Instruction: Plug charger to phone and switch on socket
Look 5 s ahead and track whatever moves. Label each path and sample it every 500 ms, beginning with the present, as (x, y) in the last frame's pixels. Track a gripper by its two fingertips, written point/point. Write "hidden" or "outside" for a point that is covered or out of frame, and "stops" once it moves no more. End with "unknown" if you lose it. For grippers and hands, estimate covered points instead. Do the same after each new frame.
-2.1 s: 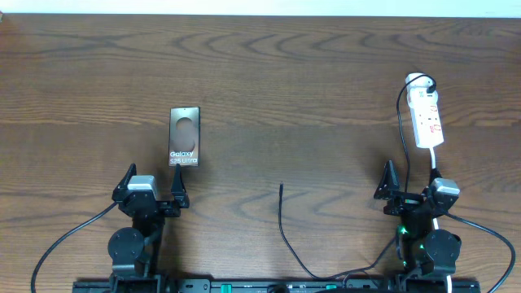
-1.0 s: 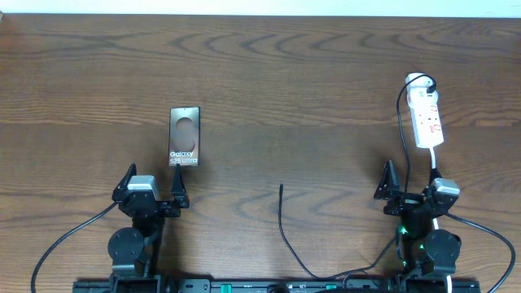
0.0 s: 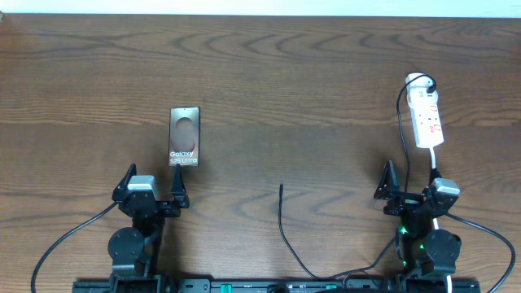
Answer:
robot's left gripper: (139, 167)/(179, 167) (138, 167)/(178, 167) (123, 122)/(169, 123) (129, 79)/(172, 77) (150, 93)/(180, 91) (145, 92)/(187, 90) (155, 111)/(193, 109) (164, 118)/(201, 120) (165, 124)/(202, 126) (161, 126)/(200, 128) (164, 130)/(202, 132)

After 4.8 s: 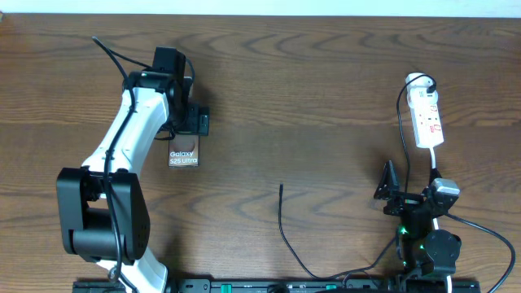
robot's left gripper: (163, 127)/(202, 129) (165, 129)/(203, 131) (168, 134)/(205, 134) (166, 135)/(203, 134) (162, 135)/(198, 133) (166, 142)/(202, 140) (167, 140)/(202, 138) (165, 139)/(201, 138) stops

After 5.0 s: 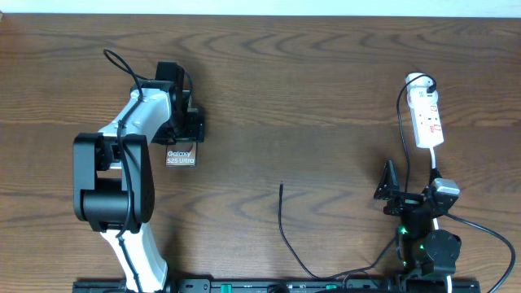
Galaxy smartphone: (182, 137) (181, 137) (181, 137) (181, 137) (181, 137) (181, 137) (181, 138) (175, 106) (192, 89) (198, 80) (196, 83)
robot's left gripper: (168, 139)/(198, 139) (169, 139)/(197, 139) (169, 139)/(197, 139) (170, 139)/(196, 139) (170, 139)/(196, 139) (170, 139)/(196, 139) (170, 140)/(196, 140) (163, 105)/(191, 104) (185, 99)/(208, 85) (201, 92)/(202, 60) (202, 93)/(198, 57)

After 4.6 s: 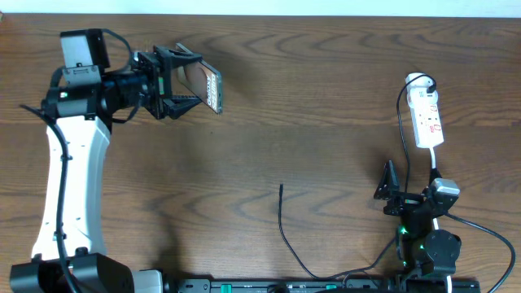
Galaxy smartphone: (198, 78) (195, 84) (192, 90) (173, 118) (178, 123) (177, 125) (184, 127) (190, 130) (189, 133) (195, 132) (195, 131)
robot's left gripper: (201, 92)/(199, 58) (203, 93)/(198, 57) (202, 93)/(198, 57) (174, 133)/(177, 101) (175, 138)/(183, 107) (172, 138)/(178, 107) (179, 140)/(184, 109) (185, 143)/(190, 113) (184, 147)/(189, 117) (188, 146)/(194, 116) (191, 145)/(197, 115)
robot's right gripper: (389, 163)/(431, 170) (389, 163)/(431, 170) (389, 163)/(431, 170) (387, 163)/(429, 169) (381, 159)/(416, 157) (363, 86)/(386, 88) (298, 76)/(305, 97) (259, 98)/(268, 122) (254, 111)/(262, 114) (235, 118)/(241, 116) (215, 130)/(222, 132)

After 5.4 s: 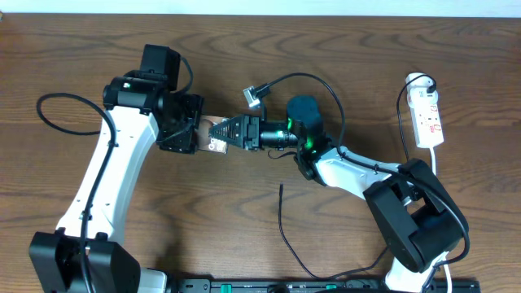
Galaxy smartphone: (197, 131) (203, 132) (207, 133) (209, 134) (209, 134) (208, 134) (208, 134) (208, 134) (211, 131) (226, 117) (242, 103)
robot's left gripper: (194, 145)/(200, 115) (203, 145)/(210, 116) (203, 145)/(210, 116) (205, 146)/(213, 117) (204, 146)/(212, 117) (204, 146)/(212, 117) (204, 146)/(212, 117) (204, 146)/(212, 117) (203, 146)/(212, 117) (204, 148)/(215, 113) (195, 136)/(209, 101)
robot's right gripper: (211, 132)/(219, 136) (209, 134)/(219, 142) (211, 135)/(219, 140) (212, 136)/(217, 140) (209, 139)/(214, 142) (210, 139)/(213, 141) (210, 139)/(212, 141) (210, 140)/(211, 141) (210, 140)/(211, 140) (214, 138)/(215, 138) (244, 112)/(244, 113)

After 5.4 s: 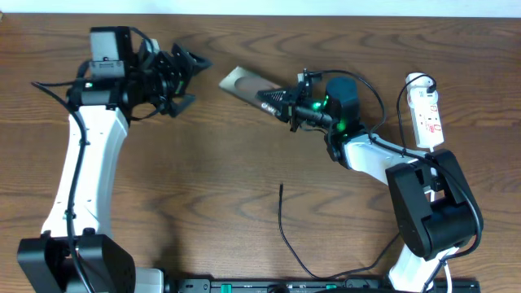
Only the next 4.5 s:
Galaxy smartphone: (255, 91) (251, 84) (247, 76) (236, 79) (225, 83) (225, 84) (223, 88) (222, 91) stops
robot's left gripper: (195, 92)/(209, 62) (195, 78)/(202, 51) (214, 79)/(216, 54) (214, 77)/(216, 52) (217, 86)/(218, 60) (216, 78)/(216, 52) (216, 78)/(216, 52) (217, 84)/(217, 56) (217, 83)/(217, 57) (216, 79)/(217, 62)
robot's right gripper: (258, 95)/(258, 96) (267, 70)/(267, 70) (253, 75)/(253, 75) (239, 83)/(239, 84) (229, 90)/(229, 90) (228, 89)/(228, 90) (227, 95)/(227, 95) (226, 95)/(226, 96) (226, 99)/(226, 100) (225, 100)/(225, 100)

